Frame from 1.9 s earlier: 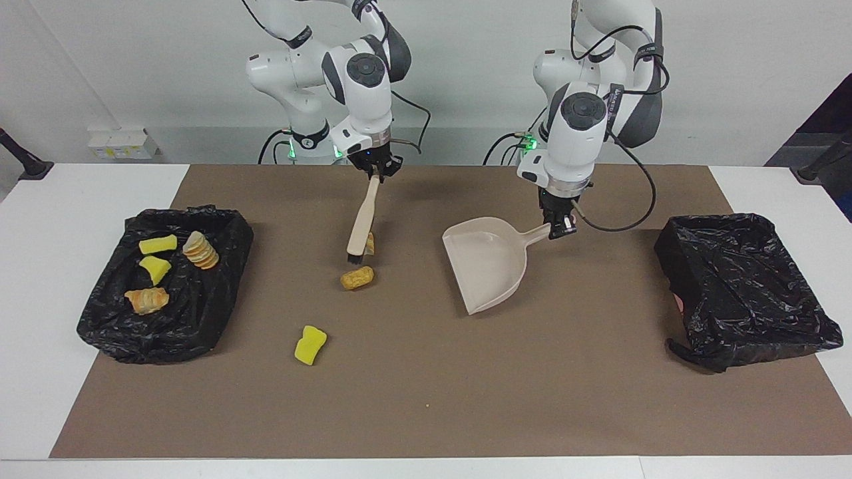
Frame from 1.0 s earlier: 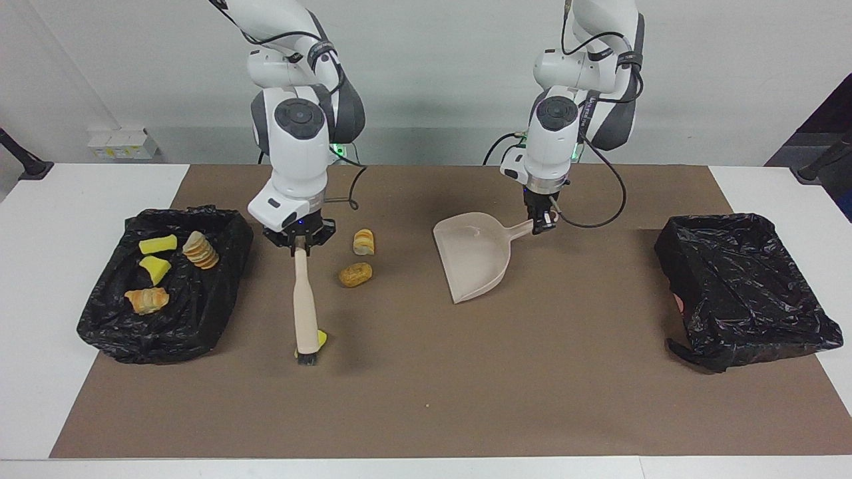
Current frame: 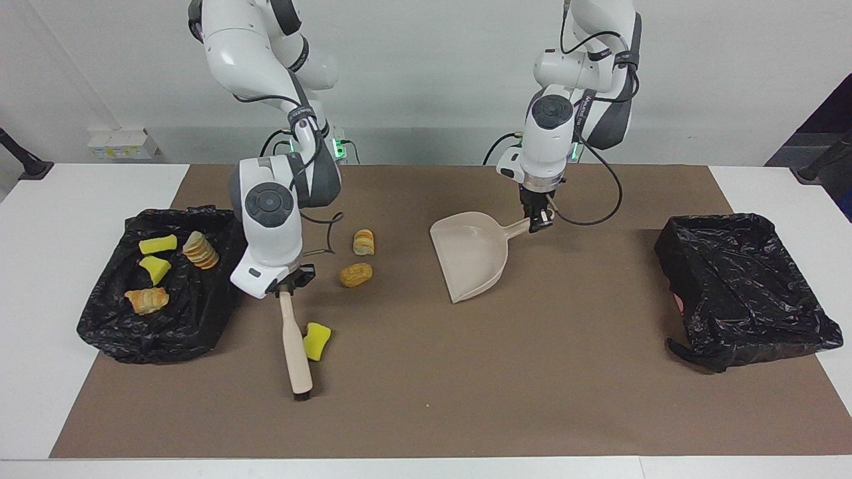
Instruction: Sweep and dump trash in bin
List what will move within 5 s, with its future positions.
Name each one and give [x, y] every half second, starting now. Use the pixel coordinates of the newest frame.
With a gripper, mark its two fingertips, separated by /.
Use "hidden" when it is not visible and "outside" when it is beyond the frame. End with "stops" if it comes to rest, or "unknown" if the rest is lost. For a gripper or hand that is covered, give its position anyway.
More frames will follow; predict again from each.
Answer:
beige hand brush: [294, 343] [354, 317] [405, 283] [440, 255] [457, 229] [413, 230] [350, 235] [319, 248] [349, 255] [375, 241] [378, 229]
beige dustpan: [473, 253] [473, 253] [470, 255] [469, 255] [469, 255] [459, 252] [427, 238] [414, 241] stops
yellow and green sponge: [315, 341] [368, 309] [416, 280] [435, 265] [456, 258] [449, 252] [419, 238] [405, 241] [401, 241] [409, 234] [415, 227]
golden oblong bread roll: [355, 274] [355, 274] [355, 274] [355, 274] [355, 274] [355, 274] [355, 274] [355, 274] [371, 270] [400, 258] [422, 247]
robot's left gripper: [529, 222]/[534, 232] [527, 222]/[532, 231] [525, 224]/[530, 233] [523, 223]/[528, 233] [523, 223]/[528, 233] [517, 221]/[521, 231] [483, 209]/[487, 218] [466, 212]/[471, 221] stops
robot's right gripper: [277, 295]/[288, 293] [336, 273]/[346, 271] [388, 238]/[397, 236] [417, 217]/[426, 215] [436, 186]/[445, 183] [402, 185]/[412, 183] [342, 191]/[352, 190] [315, 207]/[325, 207] [334, 217]/[343, 216] [384, 200]/[393, 197] [369, 187]/[378, 185]

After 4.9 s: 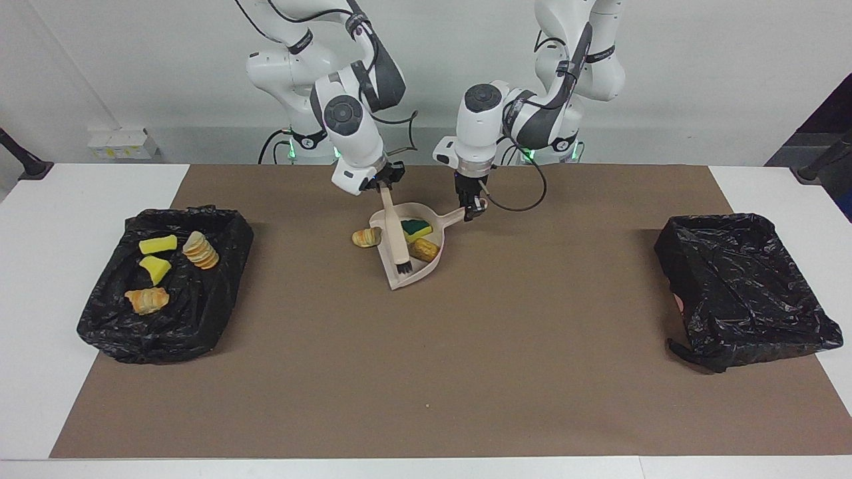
beige hand brush: [394, 230] [348, 231] [355, 229] [380, 223] [381, 219] [405, 207] [440, 196] [455, 196] stops
beige dustpan: [411, 241] [411, 235] [411, 234] [415, 239] [434, 256] [506, 271] [609, 270] [709, 246] [759, 233] [784, 231] [793, 235]
yellow and green sponge: [415, 229] [416, 224] [417, 222] [422, 225] [438, 241] [499, 253] [589, 252] [683, 229] [736, 216] [762, 217] [769, 224]
golden oblong bread roll: [422, 249] [422, 245] [422, 243] [427, 247] [451, 261] [527, 271] [628, 267] [726, 243] [777, 236] [776, 274] [756, 318]
striped croissant piece: [366, 237] [366, 236] [380, 232] [399, 234] [418, 255] [486, 276] [585, 280] [683, 259] [728, 247] [730, 261] [717, 280]
robot's left gripper: [463, 212]/[468, 221] [465, 210]/[468, 219] [465, 210]/[469, 219] [466, 209]/[470, 218] [475, 213]/[483, 221] [528, 220]/[539, 226] [622, 203]/[637, 207] [712, 172]/[727, 177] [787, 157]/[804, 161] [817, 155]/[836, 161] [845, 160]/outside
robot's right gripper: [379, 190]/[388, 188] [337, 193]/[346, 191] [340, 195]/[349, 193] [381, 185]/[390, 184] [370, 182]/[380, 180] [395, 171]/[405, 170] [435, 159]/[444, 159] [448, 166]/[456, 165] [447, 167]/[456, 167] [445, 172]/[461, 172] [411, 186]/[435, 188]

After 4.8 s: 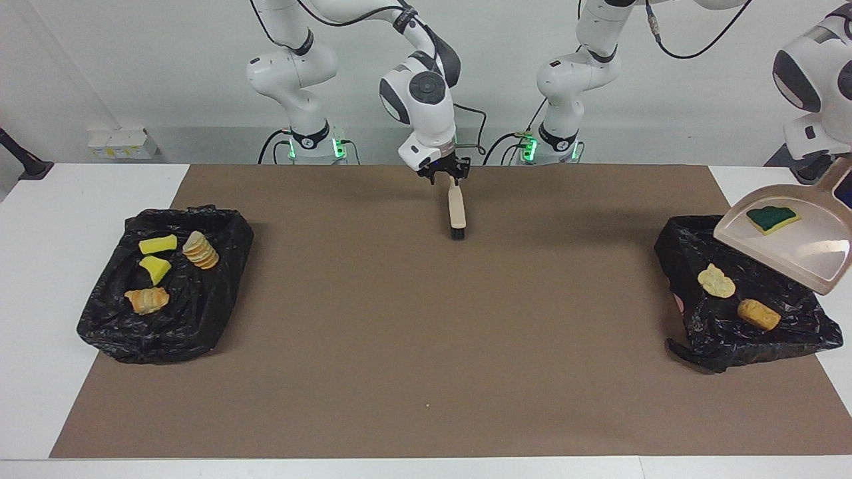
beige dustpan: [792, 232] [795, 239] [799, 242] [810, 239] [789, 248] [716, 273] [612, 287] [497, 303] [436, 313] stops
yellow and green sponge: [772, 218] [764, 233] [752, 246] [737, 259] hidden hidden [731, 265] stops
robot's left gripper: [839, 155]/outside [844, 167]/outside [836, 155]/outside [839, 160]/outside [848, 157]/outside [738, 189]/[759, 192] [604, 203]/[622, 204] [485, 240]/[499, 242] [438, 252]/[451, 254] [435, 250]/[453, 251] [470, 247]/[509, 247]
robot's right gripper: [434, 182]/[456, 183] [363, 189]/[396, 196] [303, 189]/[341, 197] [275, 189]/[316, 195] [238, 180]/[284, 188] [210, 171]/[256, 181] [200, 157]/[246, 168] stops

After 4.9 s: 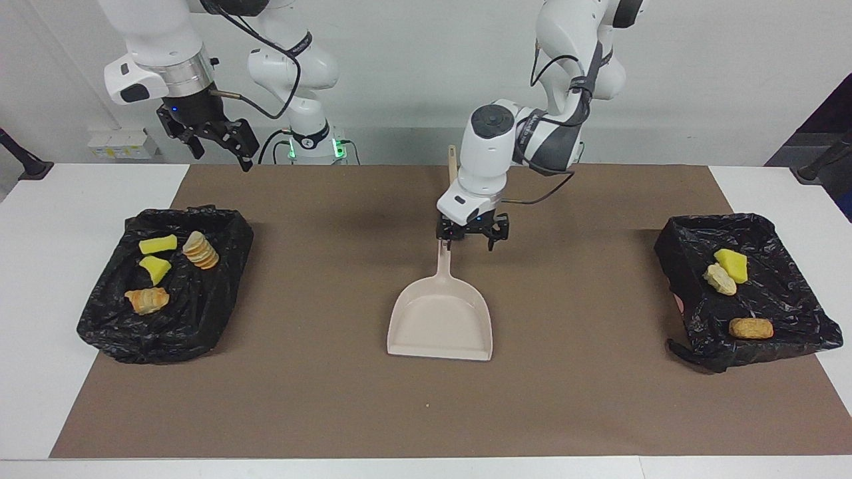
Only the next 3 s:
robot's left gripper: [449, 248]/[487, 249] [548, 225]/[590, 227] [631, 198]/[676, 202] [665, 163]/[714, 168] [663, 141]/[715, 146] [650, 143]/[699, 150] [645, 141]/[693, 145]

